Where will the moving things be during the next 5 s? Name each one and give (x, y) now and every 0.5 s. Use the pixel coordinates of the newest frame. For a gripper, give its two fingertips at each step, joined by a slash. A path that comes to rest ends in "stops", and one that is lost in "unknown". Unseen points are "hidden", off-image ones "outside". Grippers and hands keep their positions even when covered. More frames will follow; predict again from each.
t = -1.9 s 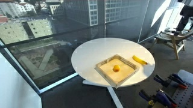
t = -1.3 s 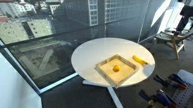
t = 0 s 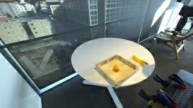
gripper: (176, 31)/(174, 36) (171, 32)/(169, 36) (168, 31)/(166, 34) (166, 30)/(164, 32) (164, 31)/(161, 33) (162, 31)/(159, 34) (159, 34)/(156, 36) (155, 37)/(151, 40) (152, 40)/(149, 43) stops

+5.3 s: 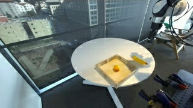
gripper: (152, 40)/(149, 43) (151, 41)/(148, 43) (149, 40)/(146, 43) (147, 39)/(143, 42) (145, 41)/(141, 43) (145, 43)/(140, 45) (145, 45)/(140, 47) (145, 47)/(140, 49) (143, 48)/(139, 50) (142, 50)/(137, 52) (141, 52)/(136, 55)

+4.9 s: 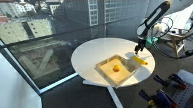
gripper: (141, 51)/(136, 54) (141, 53)/(136, 56) (141, 54)/(137, 57) (142, 55)/(137, 58) (141, 55)/(136, 58) (141, 55)/(136, 58) (140, 55)/(135, 58) (140, 55)/(135, 58) (140, 56)/(135, 59) stops

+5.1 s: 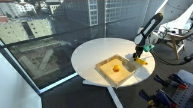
yellow banana: (140, 60) (140, 60) (140, 59) (141, 56) (143, 53) (144, 51) (145, 49) (145, 49) (145, 49) (145, 48) (144, 46)
gripper: (139, 58)/(135, 60) (138, 59)/(136, 60) (138, 58)/(136, 59) (139, 55)/(137, 57) (141, 53)/(139, 54) (142, 50)/(140, 51) (143, 48)/(141, 49) (143, 48)/(141, 50) (143, 49)/(141, 50) (142, 48)/(140, 49) (141, 45)/(139, 46)

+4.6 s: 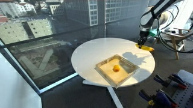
yellow banana: (144, 48) (144, 45) (141, 44) (138, 44) (136, 43) (135, 43) (134, 43) (134, 44) (132, 44) (130, 45) (127, 46)
gripper: (142, 47)/(140, 48) (141, 44)/(139, 46) (138, 43)/(136, 44) (136, 43)/(134, 44) (134, 43)/(132, 44) (132, 43)/(131, 44) (132, 43)/(130, 44) (132, 43)/(130, 44) (130, 44)/(129, 46) (128, 45)/(127, 46) (125, 45)/(124, 47)

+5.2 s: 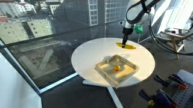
yellow banana: (126, 46) (126, 47) (125, 47) (125, 48) (124, 50) (123, 52) (122, 53) (122, 54) (121, 57) (119, 61) (117, 65)
gripper: (124, 46)/(123, 48) (123, 47)/(123, 49) (123, 48)/(123, 50) (123, 48)/(123, 50) (122, 49)/(122, 51) (122, 52)/(121, 54) (120, 52)/(120, 55) (120, 54)/(120, 56) (120, 55)/(120, 57) (121, 55)/(120, 57) (121, 53)/(120, 57)

